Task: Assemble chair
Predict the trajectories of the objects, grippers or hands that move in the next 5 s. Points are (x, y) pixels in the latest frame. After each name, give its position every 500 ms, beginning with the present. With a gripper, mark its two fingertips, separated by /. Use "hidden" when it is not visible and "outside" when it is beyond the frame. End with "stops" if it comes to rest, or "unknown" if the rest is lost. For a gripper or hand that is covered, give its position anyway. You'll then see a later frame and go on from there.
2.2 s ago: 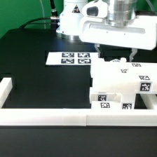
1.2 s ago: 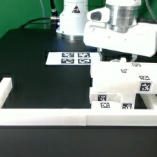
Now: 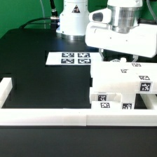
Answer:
white cube nut with tags: hidden hidden hidden hidden hidden hidden hidden (109, 53) (106, 47) (107, 45) (114, 50)
gripper: (107, 63)/(129, 68) (108, 68)/(129, 73) (108, 72)/(129, 77) (108, 74)/(129, 80) (113, 76)/(123, 78) (111, 75)/(120, 78) (106, 56)/(115, 58) (105, 54)/(115, 56) (101, 48)/(112, 50) (101, 46)/(113, 48) (106, 49)/(119, 51)

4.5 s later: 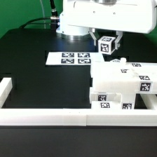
white cube nut with tags: (107, 45) (114, 50) (122, 54) (123, 56) (125, 60) (127, 64) (128, 65) stops
gripper: (101, 46)/(113, 48) (106, 49)/(119, 51) (115, 55)/(128, 57) (116, 56)/(130, 58) (117, 61)/(131, 63) (121, 65)/(135, 68) (123, 66)/(136, 69) (121, 65)/(134, 68) (122, 65)/(135, 68) (121, 67)/(135, 69) (122, 66)/(135, 68)

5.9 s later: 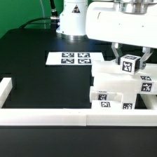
white cube nut with tags: (130, 65) (126, 65) (127, 66) (126, 66) (126, 66) (126, 65) (130, 62) (135, 58) (136, 59) (140, 61) (135, 63)
gripper: (124, 65)/(137, 68) (120, 67)/(133, 70) (120, 68)/(133, 70) (119, 69)/(132, 71) (120, 68)/(133, 71) (119, 68)/(132, 71) (119, 67)/(132, 70) (126, 61)/(140, 64) (130, 60)/(144, 63) (134, 64)/(148, 66) (127, 67)/(141, 69)

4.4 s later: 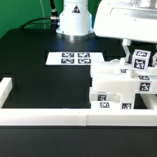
white cube nut with tags: (141, 60) (136, 63) (132, 65) (130, 66) (130, 67) (129, 68) (128, 68) (128, 68) (128, 68) (129, 68) (130, 68)
gripper: (134, 64)/(148, 66) (129, 66)/(144, 68) (127, 67)/(141, 69) (124, 69)/(137, 71) (123, 70)/(137, 72) (118, 70)/(143, 74) (114, 69)/(146, 74) (114, 58)/(147, 62) (110, 56)/(143, 61) (96, 49)/(127, 58) (91, 47)/(124, 56)

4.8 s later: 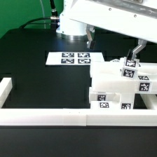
gripper: (95, 49)/(127, 58) (87, 43)/(119, 49) (88, 42)/(119, 48) (99, 42)/(133, 46) (98, 42)/(132, 47) (108, 44)/(144, 45) (110, 45)/(145, 47) (116, 46)/(150, 48) (113, 50)/(147, 53) (112, 63)/(145, 67) (110, 65)/(139, 68)

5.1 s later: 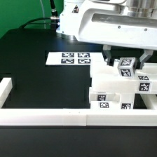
white cube nut with tags: (127, 68) (127, 65) (131, 66) (130, 66) (129, 66) stops
gripper: (111, 65)/(138, 68) (123, 66)/(125, 67) (124, 66)/(124, 66) (122, 66)/(126, 67) (111, 61)/(138, 72) (118, 62)/(148, 71) (115, 63)/(146, 72) (112, 65)/(145, 72) (117, 64)/(149, 70) (113, 65)/(145, 69) (118, 66)/(139, 69)

